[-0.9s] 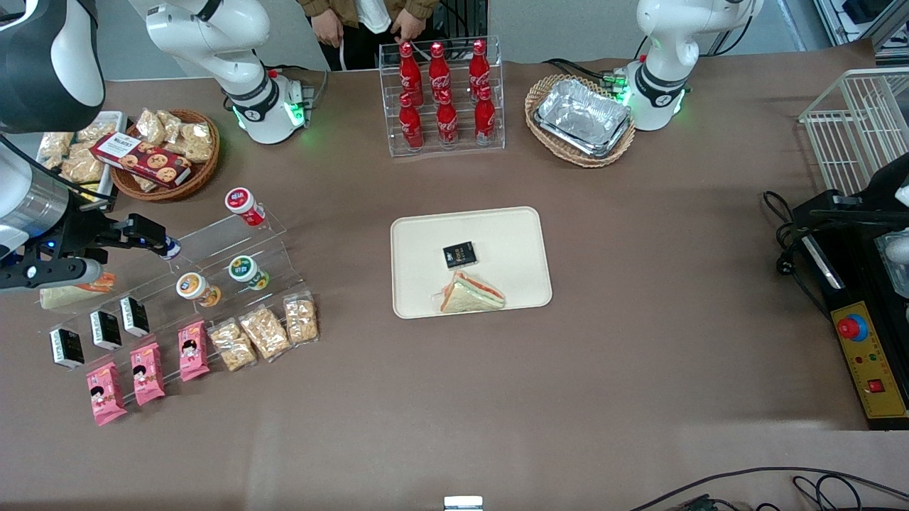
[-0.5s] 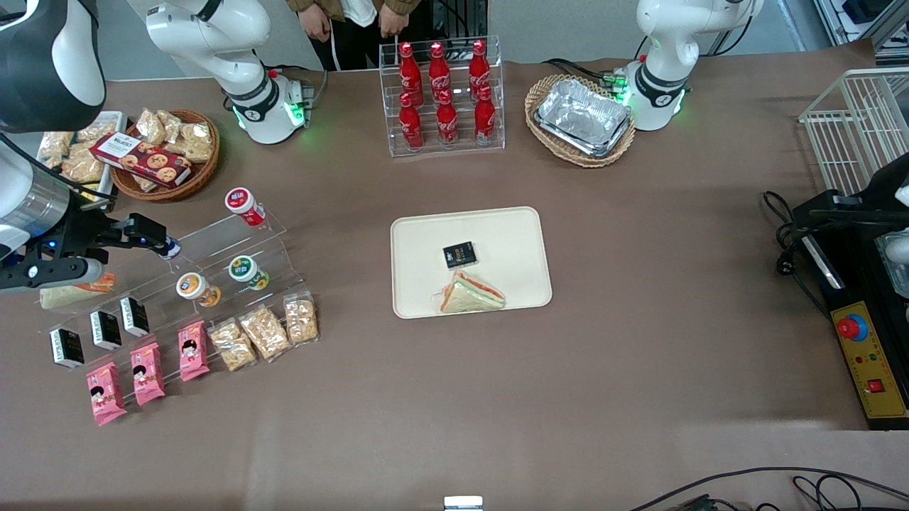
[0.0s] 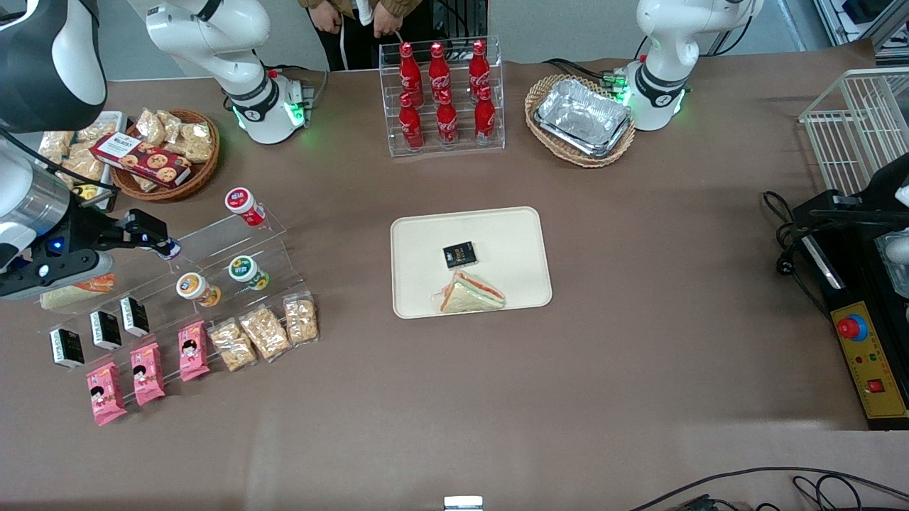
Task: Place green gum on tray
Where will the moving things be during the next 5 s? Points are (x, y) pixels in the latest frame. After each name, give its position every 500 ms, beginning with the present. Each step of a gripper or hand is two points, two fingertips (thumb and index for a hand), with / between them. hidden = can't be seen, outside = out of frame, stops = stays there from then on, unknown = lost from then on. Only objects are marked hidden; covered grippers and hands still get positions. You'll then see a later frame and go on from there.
green gum bottle: (249, 273) (249, 273) (249, 273) (249, 273) (249, 273) (249, 273) (249, 273) (248, 273) (240, 275) (237, 256) (239, 225)
human hand on the left: (339, 21)/(337, 33) (348, 27)/(345, 38) (346, 32)/(342, 44) (317, 33)/(315, 44) outside outside outside outside outside outside outside
human hand on the right: (374, 27)/(376, 37) (382, 26)/(386, 36) (393, 28)/(397, 38) (382, 26)/(389, 37) (353, 27)/(352, 37) (337, 34)/(333, 43) (320, 41)/(315, 49) (327, 45)/(320, 53) outside outside outside
gripper: (113, 268)/(168, 250) (146, 274)/(196, 258) (207, 262)/(249, 250) (223, 264)/(263, 253) (227, 267)/(267, 257) (226, 273)/(265, 263) (223, 275)/(261, 264) (233, 274)/(257, 268) (229, 276)/(253, 271) (192, 252)/(220, 245) (218, 218)/(247, 214)

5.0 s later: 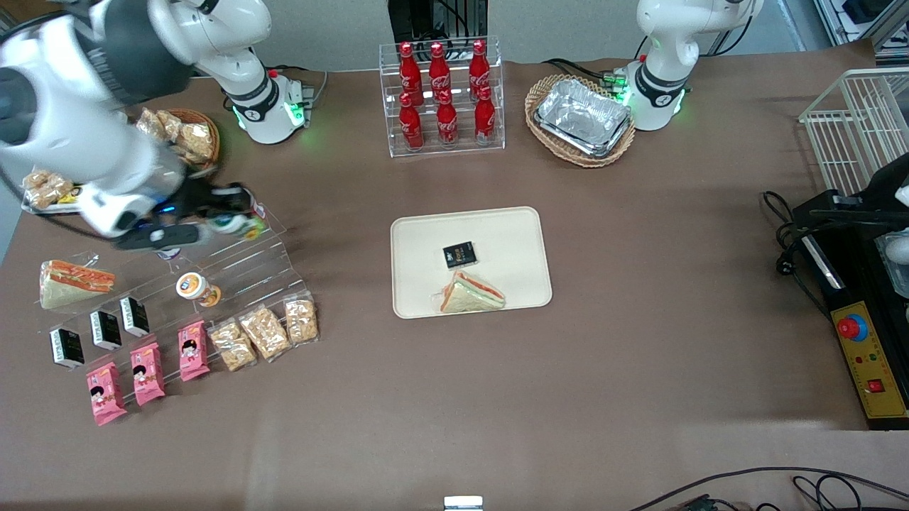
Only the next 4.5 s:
green gum bottle: (239, 224) (317, 227) (379, 228) (411, 227) stops
gripper: (221, 217)/(250, 214) (313, 204)/(341, 207) (378, 220)/(401, 226) (402, 222)/(422, 228) (411, 223)/(431, 228) (404, 220)/(436, 229) (399, 226)/(432, 235) (362, 205)/(404, 208) (224, 221)/(271, 212) (132, 240)/(183, 231)

